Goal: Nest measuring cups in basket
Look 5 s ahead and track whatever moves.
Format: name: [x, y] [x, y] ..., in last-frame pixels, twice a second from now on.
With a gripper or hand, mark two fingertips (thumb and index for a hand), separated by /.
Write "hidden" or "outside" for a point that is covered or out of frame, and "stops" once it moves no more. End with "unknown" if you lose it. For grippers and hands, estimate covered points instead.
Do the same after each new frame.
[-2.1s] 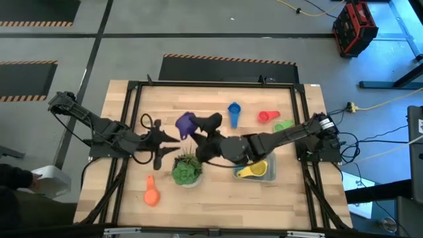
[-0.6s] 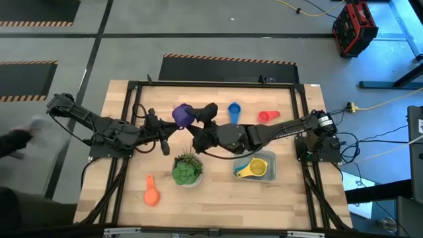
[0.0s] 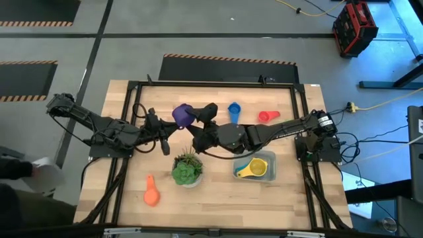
purple measuring cup: [183, 117] [182, 117] [182, 117] [192, 123] [202, 128] [206, 134] stops
translucent white plastic container: [45, 175] [53, 183] [53, 184] [53, 184] [53, 184] [49, 182] [58, 179] [42, 180] [40, 180] [37, 180] [56, 182]
hand on the left: [38, 169]/[38, 176] [44, 175]/[41, 185] [46, 177]/[42, 188] [46, 178]/[43, 189] [46, 178]/[44, 190] [44, 177]/[41, 187] [49, 173]/[45, 181] [45, 171]/[41, 181] [38, 175]/[34, 181] outside [44, 176]/[41, 185]
robot's left gripper: [182, 124]/[182, 124] [181, 122]/[181, 122] [179, 119]/[179, 119] [178, 115]/[178, 115] [192, 121]/[192, 121] [195, 124]/[195, 124] [195, 123]/[195, 123] stops
robot's right gripper: [186, 124]/[186, 110] [186, 123]/[188, 107] [192, 123]/[193, 108] [222, 131]/[224, 109] [225, 122]/[231, 106] [216, 125]/[223, 112] [210, 131]/[217, 118] [210, 131]/[216, 119] [210, 132]/[216, 120] [210, 131]/[214, 123] [211, 128]/[212, 125]

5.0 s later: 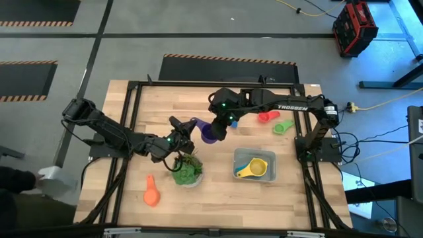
purple measuring cup: [207, 132] [207, 132] [207, 132] [208, 130] [220, 126] [231, 122] [240, 140] [249, 158] [251, 164] [252, 167] [253, 169]
translucent white plastic container: [56, 182] [51, 170] [46, 191] [27, 215] [23, 204] [20, 193] hidden hidden hidden hidden [3, 221]
hand on the left: [44, 176]/[41, 185] [43, 167]/[38, 176] [40, 180]/[38, 185] [20, 208]/[32, 202] outside outside outside outside outside outside outside
robot's right gripper: [211, 128]/[212, 125] [211, 127]/[211, 126] [211, 127]/[211, 127] [211, 126]/[211, 126] [216, 116]/[216, 116] [234, 119]/[234, 118] [245, 140]/[245, 140] [251, 154]/[251, 154] [255, 160]/[255, 159] stops

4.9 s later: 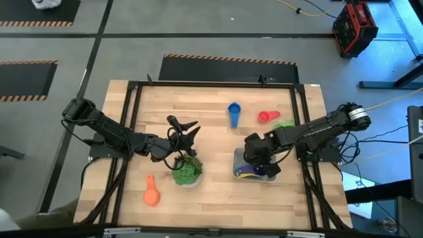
robot's left gripper: [198, 122]/[201, 126] [198, 122]/[201, 126] [198, 122]/[201, 126] [198, 122]/[201, 126] [198, 122]/[201, 126] [198, 122]/[201, 126] [198, 122]/[201, 126] [201, 126]/[203, 130] [201, 132]/[204, 137] [193, 135]/[196, 140] [175, 141]/[177, 146]
robot's right gripper: [255, 162]/[255, 161] [254, 163]/[253, 161] [254, 163]/[253, 161] [253, 163]/[252, 161] [253, 163]/[252, 161] [256, 164]/[252, 160] [251, 164]/[248, 158] [239, 165]/[237, 159] stops

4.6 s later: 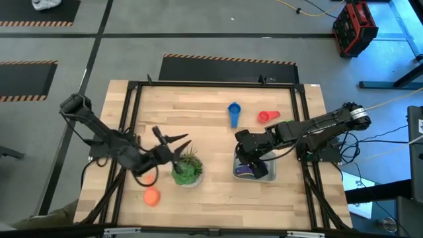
translucent white plastic container: [3, 228] hidden hidden hidden hidden [11, 206] hidden hidden [3, 218] hidden hidden
robot's left gripper: [189, 135]/[192, 140] [174, 146]/[176, 152] [177, 153]/[178, 158] [183, 150]/[184, 154] [185, 151]/[187, 157] [181, 149]/[184, 157] [176, 161]/[177, 170] [163, 169]/[166, 177] [154, 164]/[157, 173] [145, 167]/[147, 176] [146, 171]/[147, 179]

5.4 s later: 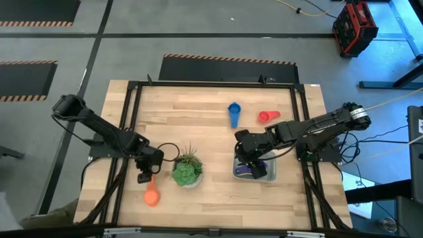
orange measuring cup: [151, 194] [151, 194] [151, 194] [151, 194] [151, 195] [152, 196] [154, 202] [157, 208] [177, 204] [198, 192] [212, 163]
translucent white plastic container: [3, 213] [2, 211] [1, 209] [9, 161] [12, 156] [11, 171] [14, 182] [24, 189] [29, 189] [34, 184] [27, 179]
hand on the left: outside outside outside [5, 119]/[16, 115] [5, 122]/[13, 117] [16, 139]/[31, 138] [17, 150]/[34, 150] [18, 165]/[36, 159] [10, 168]/[28, 163] [13, 158]/[32, 156] [15, 146]/[32, 145]
hand on the right: outside outside [12, 218]/[17, 210] [21, 182]/[29, 178] [23, 184]/[34, 178] [22, 202]/[32, 200] outside [21, 219]/[37, 225] [28, 214]/[38, 222] [31, 208]/[40, 215] [17, 210]/[27, 212]
robot's left gripper: [148, 174]/[149, 182] [149, 176]/[150, 183] [152, 174]/[152, 181] [150, 176]/[150, 182] [150, 178]/[150, 181] [151, 179]/[151, 179] [152, 185]/[152, 185] [156, 188]/[156, 188] [172, 190]/[172, 190] [190, 172]/[190, 172] [202, 148]/[202, 148]
robot's right gripper: [238, 165]/[236, 159] [238, 165]/[236, 159] [238, 165]/[236, 159] [238, 165]/[236, 159] [238, 165]/[236, 159] [238, 165]/[236, 159] [238, 165]/[236, 159] [237, 165]/[235, 159] [237, 165]/[234, 159] [239, 160]/[237, 153] [243, 132]/[242, 125]

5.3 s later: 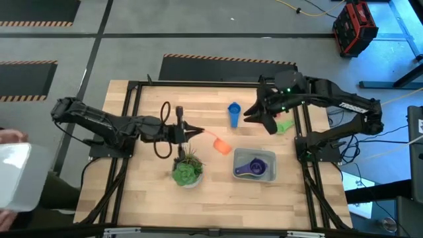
orange measuring cup: [219, 144] [226, 138] [228, 153] [226, 162] [224, 171] [222, 177] [220, 182] [217, 186] [217, 187] [219, 184] [219, 182]
translucent white plastic container: [18, 177] [27, 184] [36, 189] [33, 196] [37, 199] [42, 200] [43, 196] [42, 191] [45, 186] stops
hand on the left: [12, 142]/[26, 140] [25, 154]/[48, 151] [30, 161]/[46, 157] [35, 164]/[48, 165] [35, 168]/[50, 168] [35, 171]/[51, 169] [33, 168]/[45, 167] [23, 167]/[35, 165] [15, 170]/[33, 165] [23, 164]/[38, 160] [34, 163]/[44, 161]
hand on the right: [7, 213]/[16, 212] [11, 213]/[21, 212] [12, 219]/[24, 219] [11, 225]/[24, 227] outside outside outside [26, 221]/[37, 219] [35, 214]/[42, 211] [36, 215]/[43, 214] [36, 217]/[44, 218]
robot's left gripper: [204, 130]/[204, 130] [213, 128]/[213, 128] [214, 143]/[214, 143] [210, 154]/[210, 154] [207, 164]/[207, 164] [207, 165]/[207, 165] [204, 174]/[204, 174] [203, 175]/[203, 175] [203, 178]/[203, 178] [204, 174]/[204, 174] [205, 172]/[205, 172]
robot's right gripper: [245, 121]/[245, 116] [239, 119]/[240, 115] [235, 132]/[234, 128] [234, 150]/[232, 145] [231, 164]/[229, 159] [229, 168]/[227, 163] [226, 167]/[225, 162] [224, 173]/[222, 167] [223, 173]/[221, 166] [221, 177]/[218, 171] [218, 177]/[217, 173]

